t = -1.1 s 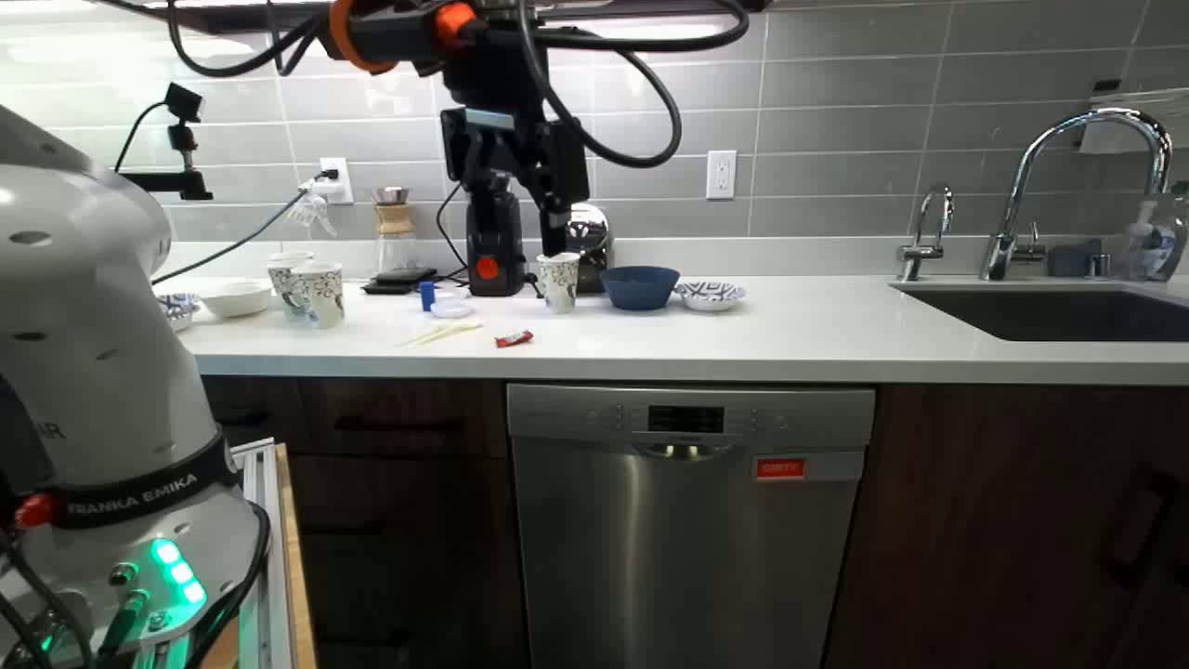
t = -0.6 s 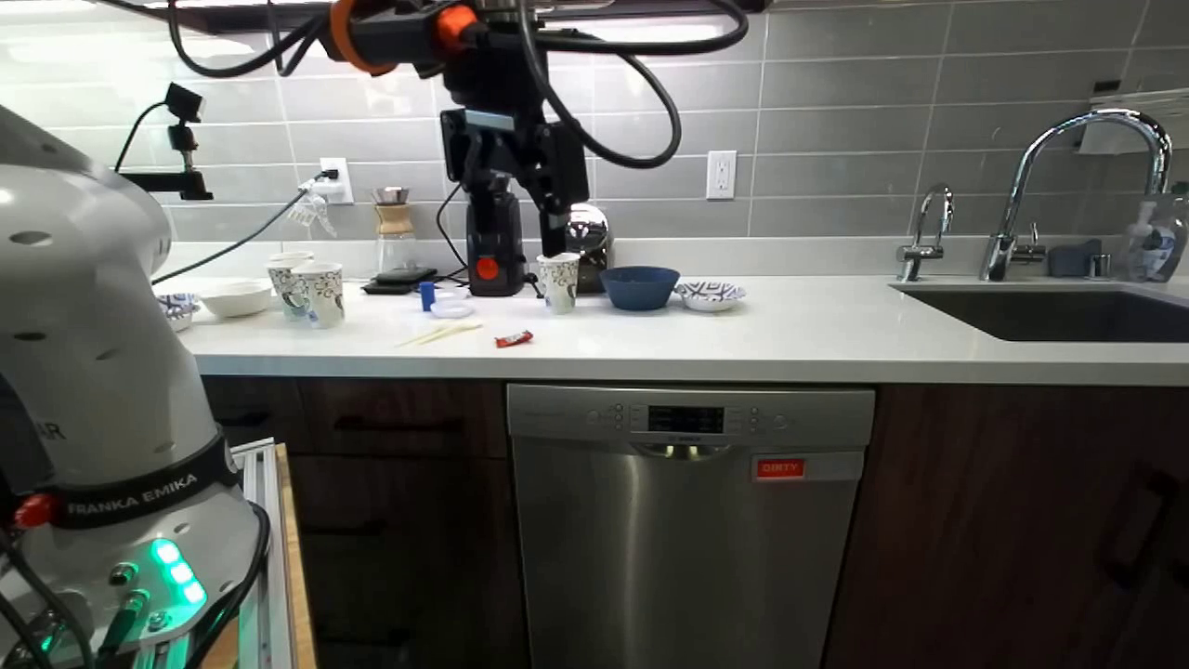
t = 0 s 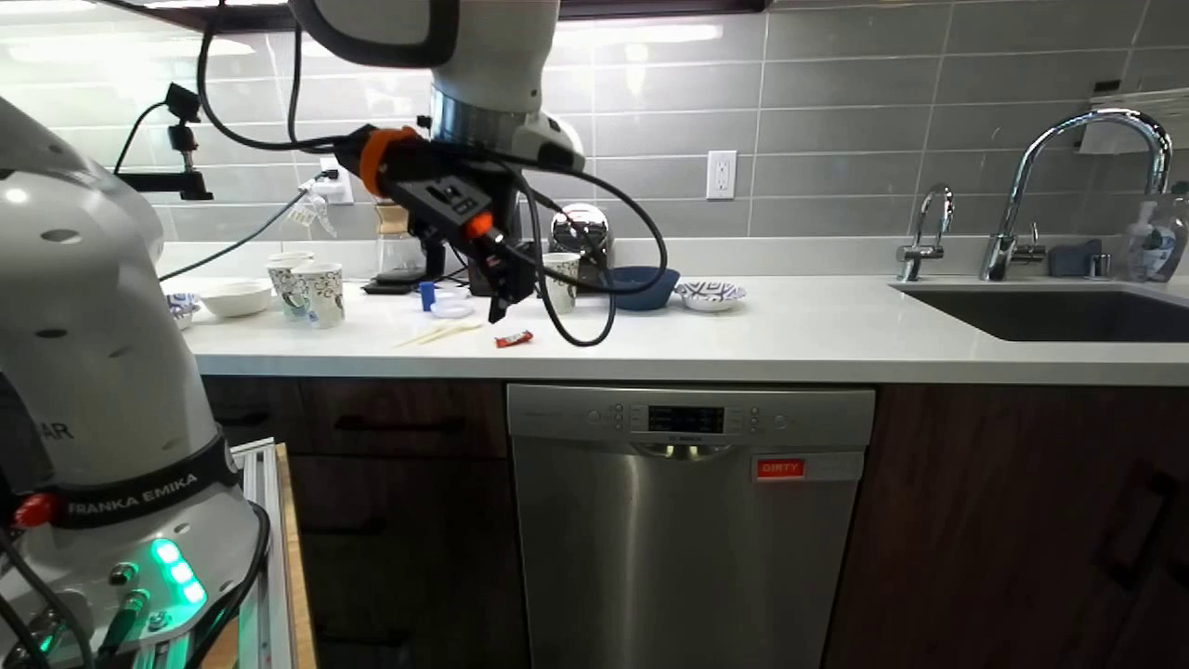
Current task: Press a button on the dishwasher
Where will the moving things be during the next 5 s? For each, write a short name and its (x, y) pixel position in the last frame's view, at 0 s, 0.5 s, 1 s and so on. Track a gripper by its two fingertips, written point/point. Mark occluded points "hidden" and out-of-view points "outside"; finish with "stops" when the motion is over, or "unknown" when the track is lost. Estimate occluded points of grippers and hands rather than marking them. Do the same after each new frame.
gripper: (496, 320)/(440, 281) (495, 370)/(467, 346) (533, 406)/(532, 405) (561, 429)/(560, 428) (560, 425)/(559, 425) (571, 427)/(571, 427) (589, 432)/(589, 432) stops

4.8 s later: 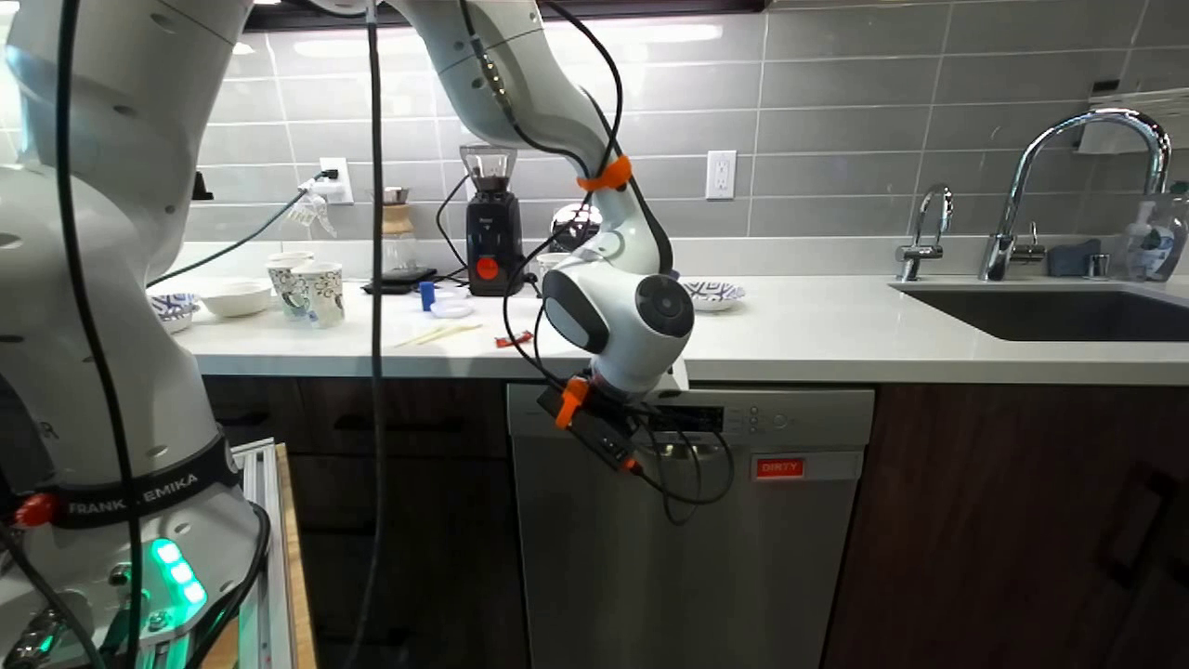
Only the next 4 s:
gripper: (589, 426)/(589, 426) (590, 426)/(590, 425) (591, 424)/(591, 424) (590, 408)/(590, 408) (606, 393)/(606, 393) (650, 335)/(628, 325) (645, 334)/(598, 306) (641, 333)/(590, 300) unknown

